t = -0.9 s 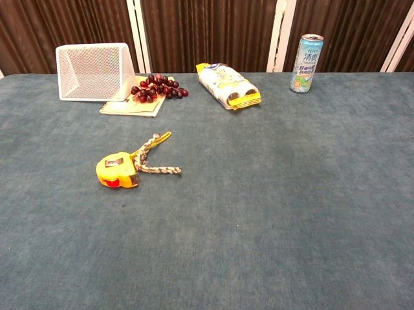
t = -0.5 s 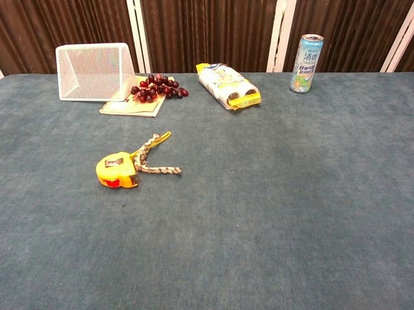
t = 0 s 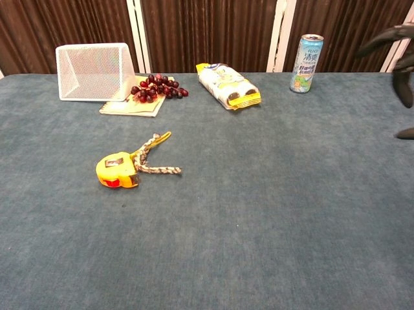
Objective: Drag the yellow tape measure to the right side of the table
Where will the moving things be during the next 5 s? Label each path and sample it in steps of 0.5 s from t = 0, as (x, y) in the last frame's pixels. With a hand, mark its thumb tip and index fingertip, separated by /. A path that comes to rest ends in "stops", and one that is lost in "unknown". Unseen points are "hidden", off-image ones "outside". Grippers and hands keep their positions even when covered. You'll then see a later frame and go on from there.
yellow tape measure: (118, 169) (118, 169) (118, 169) (118, 169) (118, 169) (118, 169) (118, 169) (118, 169) (118, 169) (132, 167) (198, 158)
braided rope: (151, 159) (151, 159) (151, 159) (151, 159) (151, 159) (151, 159) (152, 160) (157, 158) (170, 152) (227, 136) (302, 122)
five-fingered robot hand: (396, 136)/(356, 55) (310, 152)/(263, 92) (231, 174)/(190, 126) (197, 179)/(169, 140) (180, 187)/(164, 159) (171, 183)/(160, 161) (161, 174)/(161, 167) (169, 170)/(170, 164) (194, 152)/(195, 147) (253, 125)/(254, 119) (329, 108)/(331, 103)

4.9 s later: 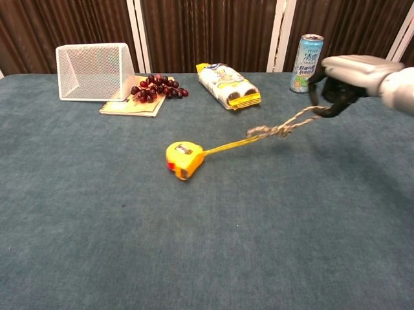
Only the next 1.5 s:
yellow tape measure: (185, 159) (249, 152) (327, 151) (389, 150)
braided rope: (287, 125) (364, 111) hidden hidden
five-fingered robot hand: (314, 110)/(315, 105) (392, 99)/(395, 93) outside outside

